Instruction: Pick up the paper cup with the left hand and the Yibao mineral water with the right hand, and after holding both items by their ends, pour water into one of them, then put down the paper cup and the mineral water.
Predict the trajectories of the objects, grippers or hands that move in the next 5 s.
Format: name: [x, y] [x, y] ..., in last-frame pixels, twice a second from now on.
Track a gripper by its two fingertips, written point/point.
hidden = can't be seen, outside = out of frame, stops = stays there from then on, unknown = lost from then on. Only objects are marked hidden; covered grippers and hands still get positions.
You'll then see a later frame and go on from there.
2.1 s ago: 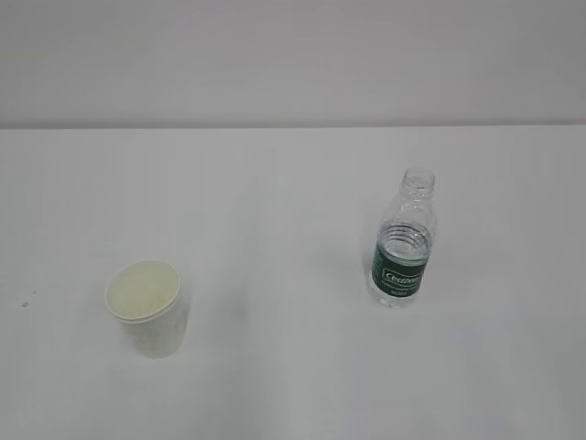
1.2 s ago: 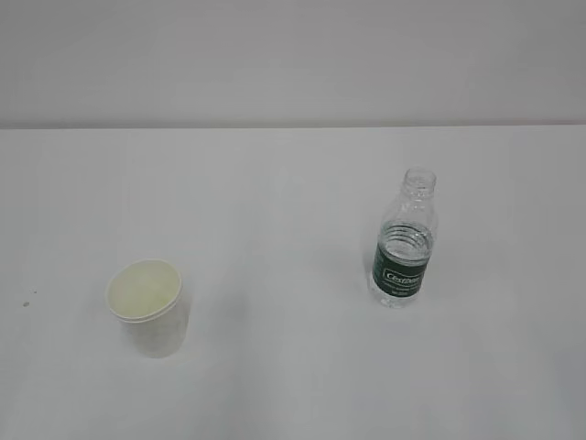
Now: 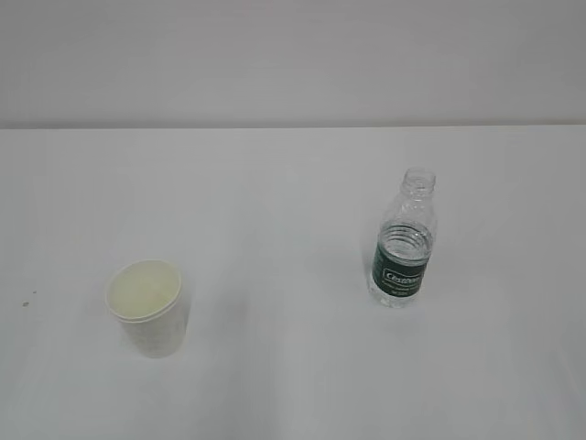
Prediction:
robot's right gripper: outside outside outside outside outside outside outside outside outside outside [538, 268]/outside

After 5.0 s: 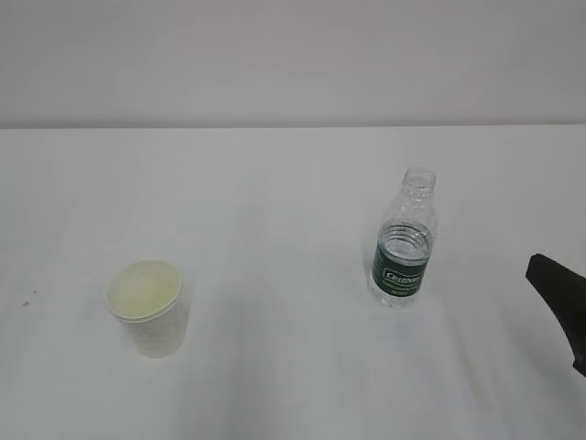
robot's right gripper: [538, 268]/outside [523, 303]/[575, 283] [498, 314]/[546, 295] [470, 356]/[514, 335] [461, 335]/[505, 313] [454, 312]/[497, 286] [441, 316]/[483, 287] [430, 310]/[470, 282] [416, 309]/[454, 281] [406, 287]/[444, 261] [395, 286]/[430, 260]

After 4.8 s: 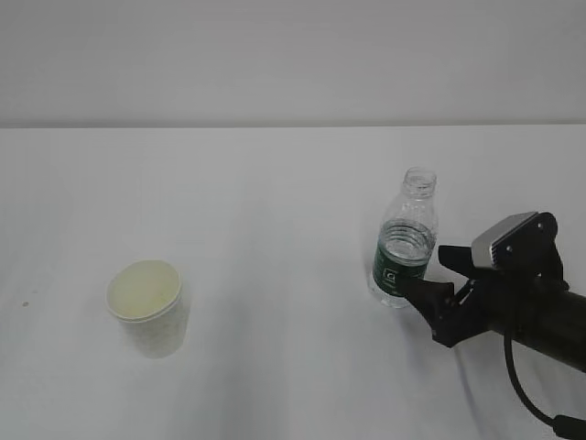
robot's right gripper: [401, 284]/[438, 258] [390, 286]/[424, 260] [383, 289]/[415, 262] [375, 287]/[406, 260] [372, 278]/[403, 251] [370, 274]/[401, 247] [363, 263]/[393, 237] [355, 267]/[384, 240] stops

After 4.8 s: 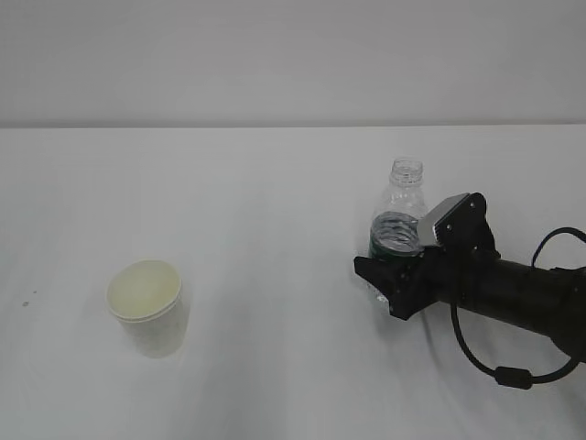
clear water bottle with green label: [396, 233] [396, 231] [396, 229] [400, 201] [403, 179] [409, 160] [411, 153] stops
robot's left gripper: outside outside outside outside outside outside outside outside outside/[6, 396] outside/[18, 432] outside
robot's right gripper: [358, 266]/[382, 244] [359, 264]/[381, 244] [358, 262]/[379, 243] [360, 238]/[383, 217] [360, 213]/[383, 192] [362, 199]/[386, 176] stops

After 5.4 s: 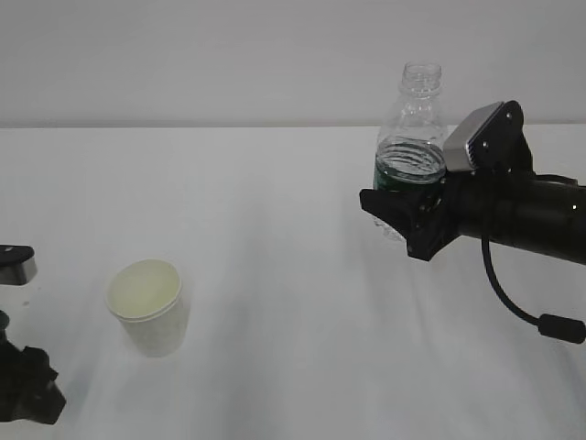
robot's left gripper: [22, 399]/[59, 403] [60, 385]/[96, 392] [44, 371]/[81, 375] [55, 367]/[93, 374] [39, 356]/[75, 374] [52, 337]/[87, 360] [62, 341]/[102, 362] [71, 368]/[123, 398] [70, 369]/[123, 397] [83, 348]/[133, 380] [99, 336]/[147, 366]

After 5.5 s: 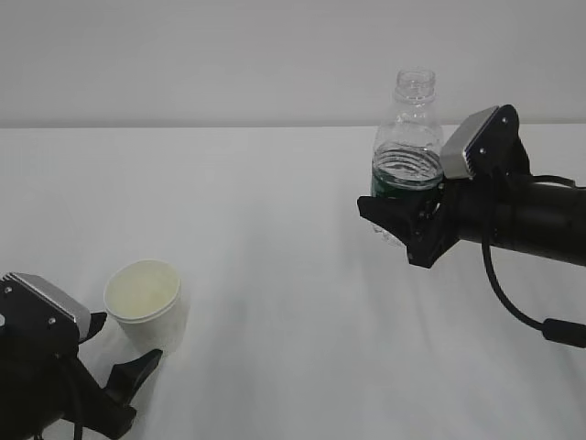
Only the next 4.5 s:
white paper cup: [148, 307] [147, 306] [153, 302] [156, 297] [159, 292] [162, 288] [164, 288] [165, 288] [164, 280] [162, 269]
robot's left gripper: [107, 324]/[154, 350] [119, 301]/[166, 324] [133, 297]/[178, 320] [146, 283]/[192, 304] [145, 291]/[190, 312] [143, 291]/[185, 311] [146, 292]/[182, 309] [153, 293]/[188, 311] [142, 298]/[177, 319] [153, 271]/[187, 294]

